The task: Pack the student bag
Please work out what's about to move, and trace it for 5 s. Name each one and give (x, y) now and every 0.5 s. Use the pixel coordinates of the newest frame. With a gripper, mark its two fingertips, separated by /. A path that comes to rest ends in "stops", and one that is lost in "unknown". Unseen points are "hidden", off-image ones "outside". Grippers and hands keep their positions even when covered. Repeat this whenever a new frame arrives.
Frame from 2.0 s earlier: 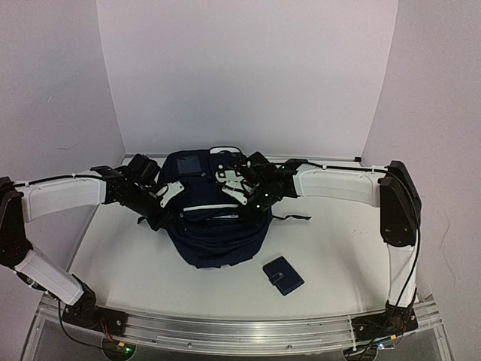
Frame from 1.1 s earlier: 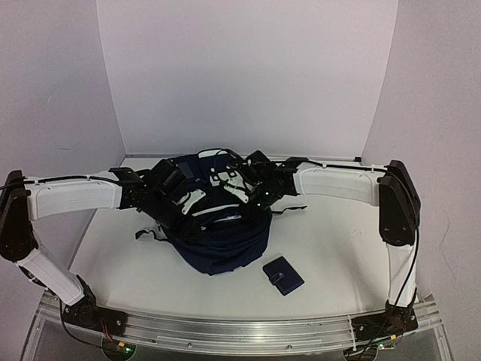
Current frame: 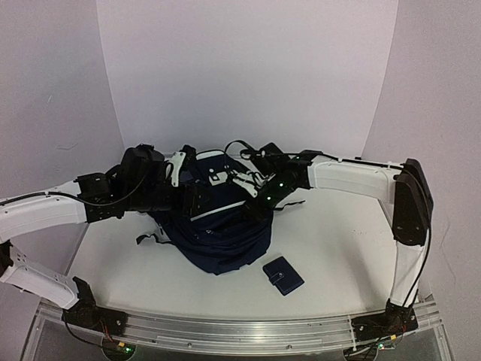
navy backpack: (211, 211) (211, 211) (211, 211) (211, 211) (211, 211) (211, 211) (211, 211) (208, 212) (204, 213) (200, 215) (197, 217)
left gripper: (204, 208)/(204, 194) (188, 217)/(191, 208) (186, 216)/(188, 209) (182, 218)/(186, 212) (198, 212)/(200, 206) (217, 220)/(218, 214) (226, 222)/(226, 216) (215, 219)/(215, 213) (201, 215)/(200, 210) (190, 213)/(189, 208) (234, 237)/(233, 230)
right gripper: (245, 213)/(252, 217) (226, 231)/(234, 237) (219, 235)/(228, 241) (218, 237)/(225, 243) (220, 235)/(225, 239) (222, 235)/(226, 238) (222, 235)/(227, 238) (230, 234)/(234, 238) (240, 234)/(243, 237) (248, 235)/(250, 238) (244, 237)/(246, 240)

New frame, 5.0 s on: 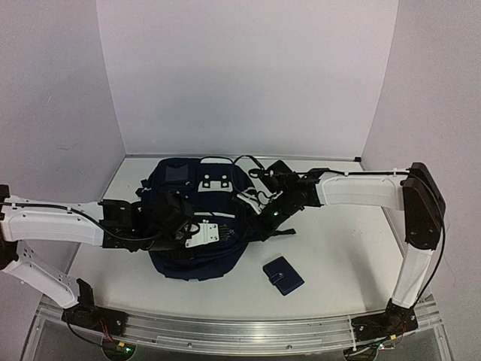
navy backpack: (197, 217) (197, 217) (196, 218) (195, 220) (195, 219) (197, 219) (199, 218) (201, 217) (213, 210) (231, 200) (245, 192)
left gripper: (233, 237)/(232, 229) (250, 238)/(249, 232) (248, 233)/(247, 227) (243, 227)/(242, 222) (222, 228)/(224, 220) (199, 228)/(204, 215) (188, 227)/(193, 218) (178, 227)/(182, 220) (180, 220)/(183, 215) (189, 209)/(191, 204) (198, 201)/(199, 195)
right gripper: (243, 237)/(246, 240) (244, 237)/(246, 240) (245, 227)/(248, 231) (246, 218)/(249, 221) (239, 194)/(242, 198) (234, 166)/(237, 171) (242, 178)/(244, 182) (249, 190)/(251, 194) (261, 184)/(263, 188) (276, 166)/(278, 170) (288, 156)/(289, 160)

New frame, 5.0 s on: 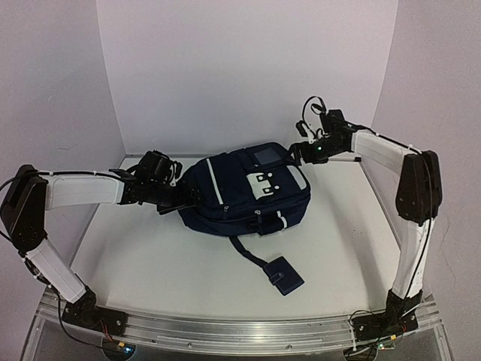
navy backpack: (246, 192) (239, 199) (230, 210) stops
small navy notebook with snap strap: (283, 275) (283, 275) (283, 275) (283, 275) (283, 275) (283, 275) (283, 275) (283, 275) (283, 275) (282, 278) (268, 285)
left gripper: (198, 201)/(199, 196) (202, 198)/(204, 192) (239, 198)/(245, 188) (231, 208)/(235, 205) (218, 206)/(221, 204) (204, 200)/(207, 197) (217, 198)/(219, 193) (208, 197)/(211, 190) (199, 192)/(199, 181) (193, 188)/(193, 177) (185, 187)/(185, 175)
right gripper: (288, 153)/(289, 157) (286, 195)/(288, 199) (275, 221)/(278, 224) (275, 220)/(278, 223) (276, 219)/(279, 222) (277, 217)/(280, 220) (283, 211)/(286, 215) (293, 229)/(296, 232) (290, 261)/(294, 265) (283, 277)/(290, 280) (269, 280)/(275, 281)

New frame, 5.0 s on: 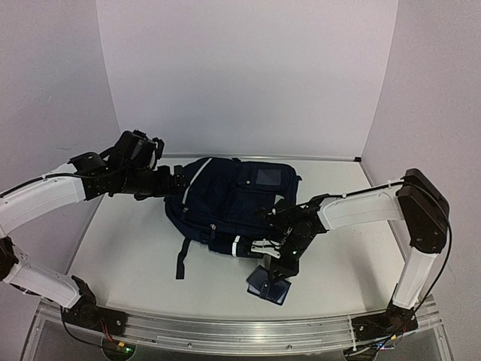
small navy notebook with snap strap: (268, 285) (264, 272) (255, 245) (251, 223) (249, 201) (247, 180) (249, 179) (251, 178) (253, 177) (253, 178) (256, 180)
left gripper: (185, 187)/(185, 175) (197, 206)/(197, 195) (228, 237)/(229, 228) (231, 224)/(233, 215) (229, 203)/(233, 195) (227, 183)/(233, 175) (229, 186)/(237, 175) (230, 189)/(242, 174) (232, 193)/(247, 173) (226, 185)/(240, 165) (236, 195)/(245, 174)
right gripper: (269, 280)/(275, 281) (266, 264)/(272, 266) (258, 235)/(264, 239) (256, 213)/(263, 219) (256, 193)/(262, 199) (255, 172)/(262, 180) (255, 172)/(261, 180) (255, 172)/(261, 179) (256, 172)/(261, 179) (256, 173)/(261, 179) (257, 177)/(262, 183)

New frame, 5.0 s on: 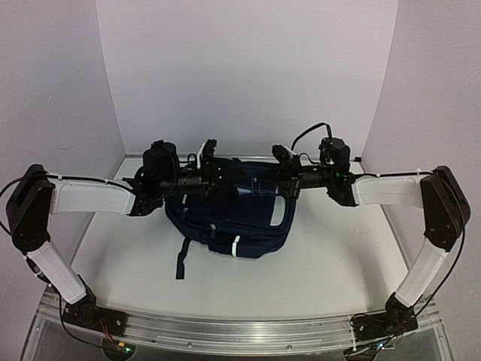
small navy notebook with snap strap: (256, 180) (256, 180) (256, 180) (256, 181) (257, 184) (258, 186) (259, 187) (257, 190) (254, 194) (238, 194) (218, 193)
left gripper: (236, 195)/(244, 174) (238, 195)/(248, 172) (233, 195)/(241, 175) (211, 189)/(225, 175) (219, 193)/(230, 179) (226, 197)/(234, 182) (218, 196)/(233, 184) (227, 198)/(242, 183) (234, 197)/(245, 186) (223, 193)/(229, 186) (205, 190)/(211, 184)
right gripper: (257, 177)/(262, 183) (257, 177)/(262, 183) (257, 177)/(262, 183) (255, 177)/(261, 183) (255, 179)/(261, 185) (255, 180)/(261, 187) (254, 181)/(260, 188) (252, 183)/(260, 190) (253, 180)/(266, 191) (264, 197)/(274, 206) (274, 214)/(278, 218)

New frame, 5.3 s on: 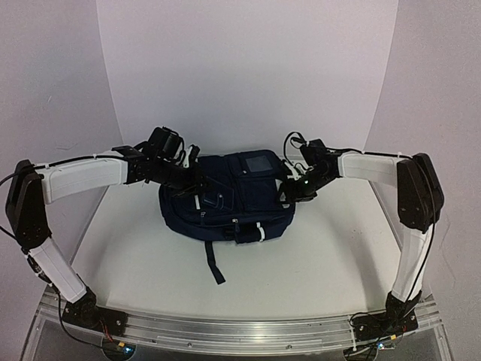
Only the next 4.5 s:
small navy notebook with snap strap: (214, 194) (213, 194) (212, 195) (214, 194) (217, 191) (221, 189) (225, 189) (230, 189) (231, 191) (233, 192)
left gripper: (203, 190)/(208, 185) (202, 190)/(207, 185) (201, 191)/(206, 186) (202, 190)/(207, 185) (204, 188)/(210, 183) (209, 187)/(215, 182) (213, 187)/(218, 181) (218, 186)/(224, 181) (218, 189)/(225, 183) (218, 193)/(226, 186)
right gripper: (277, 198)/(281, 203) (243, 188)/(251, 197) (236, 208)/(243, 212) (236, 204)/(241, 208) (238, 200)/(242, 203) (241, 197)/(245, 200) (246, 194)/(249, 197) (250, 193)/(254, 195) (252, 194)/(256, 197) (255, 196)/(259, 198)

